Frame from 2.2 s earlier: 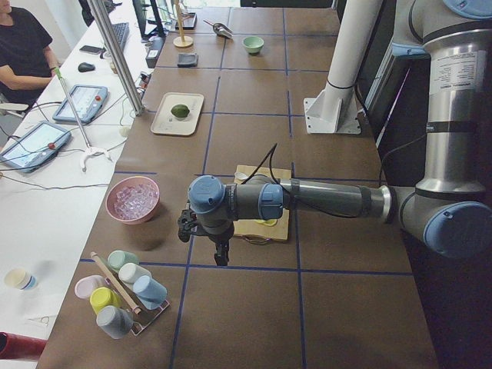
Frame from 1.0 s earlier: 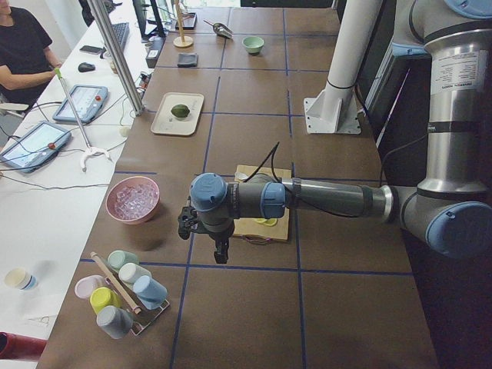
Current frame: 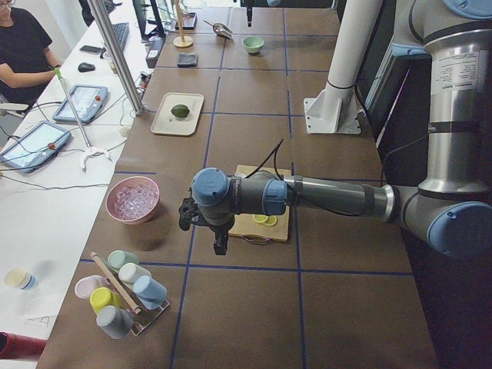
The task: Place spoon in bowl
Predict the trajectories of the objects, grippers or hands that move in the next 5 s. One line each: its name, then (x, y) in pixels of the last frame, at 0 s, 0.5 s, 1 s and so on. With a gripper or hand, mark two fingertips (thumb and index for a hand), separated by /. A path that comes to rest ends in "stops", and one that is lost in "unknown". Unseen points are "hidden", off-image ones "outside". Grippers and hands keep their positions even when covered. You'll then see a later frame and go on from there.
green bowl: (253, 45) (253, 45) (253, 45) (250, 48) (244, 57) (245, 81) (245, 98) (245, 106) stops
hand on the left: (56, 72)/(58, 75) (56, 72)/(58, 75) (56, 72)/(58, 75) (54, 72)/(55, 76) (50, 72)/(48, 77) (51, 70)/(52, 75) (52, 68)/(54, 73) (51, 66)/(55, 70) (54, 62)/(58, 65) (56, 57)/(62, 60) (58, 55)/(64, 57)
hand on the right: (59, 63)/(61, 68) (59, 63)/(61, 68) (59, 64)/(61, 68) (58, 64)/(61, 68) (57, 64)/(60, 68) (59, 59)/(65, 60) (61, 55)/(67, 56) (60, 55)/(65, 57) (57, 61)/(59, 66) (53, 67)/(53, 74) (52, 69)/(52, 76)
robot's left gripper: (224, 249)/(228, 222) (223, 247)/(227, 220) (223, 245)/(227, 218) (223, 245)/(227, 218) (223, 244)/(227, 217) (222, 237)/(227, 211) (222, 233)/(228, 208) (221, 232)/(228, 206) (220, 221)/(227, 197) (227, 190)/(235, 171) (237, 184)/(247, 168)
robot's right gripper: (251, 28)/(251, 22) (251, 39)/(251, 33) (253, 44)/(253, 39) (253, 43)/(253, 43) (247, 52)/(247, 51) (249, 80)/(250, 80) (250, 98)/(250, 98) (250, 102)/(250, 102) (249, 101)/(252, 98) (246, 69)/(252, 64) (244, 30)/(249, 26)

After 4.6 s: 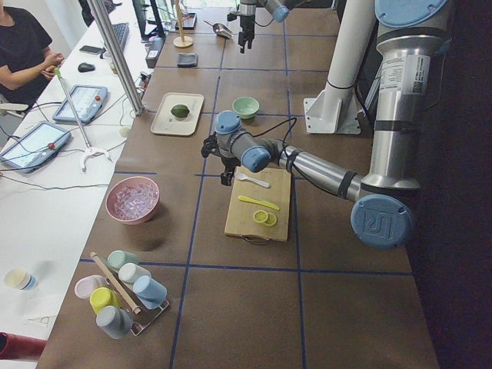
white spoon: (252, 180) (252, 180) (252, 180) (252, 180) (252, 180) (252, 167) (253, 142) (253, 117) (253, 103) (253, 105) (252, 108)
robot's left gripper: (230, 186)/(238, 168) (239, 185)/(249, 170) (246, 187)/(254, 174) (248, 186)/(254, 176) (250, 185)/(255, 178) (252, 175)/(254, 172) (248, 139)/(249, 137) (254, 112)/(255, 110) (253, 104)/(254, 101) (251, 104)/(251, 102) (243, 108)/(246, 99)
robot's right gripper: (243, 56)/(250, 52) (247, 25)/(251, 21) (251, 22)/(253, 17) stops

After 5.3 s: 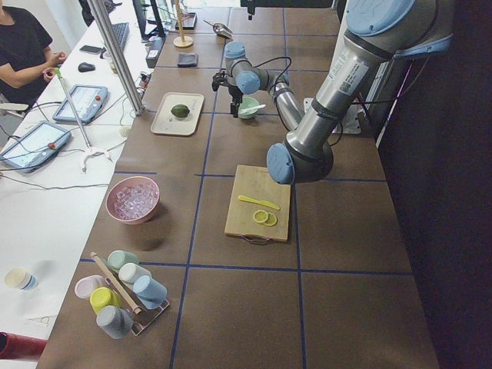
hand on the left: (59, 54)/(65, 56) (59, 54)/(65, 57) (59, 55)/(65, 58) (58, 56)/(64, 59) (56, 59)/(62, 62) stops
hand on the right: (52, 70)/(52, 76) (54, 64)/(56, 70) (57, 58)/(59, 63) (59, 55)/(63, 58) (59, 58)/(64, 62) stops
robot's left gripper: (236, 118)/(240, 105) (226, 148)/(234, 134) (212, 200)/(223, 180) (212, 250)/(223, 224) (221, 256)/(230, 230) (224, 258)/(232, 231) (224, 260)/(232, 232) (226, 260)/(232, 233) (223, 260)/(229, 233) (220, 261)/(227, 233) (229, 257)/(234, 230)
robot's right gripper: (251, 22)/(254, 17) (251, 16)/(253, 11) (255, 8)/(255, 2) (258, 6)/outside stops

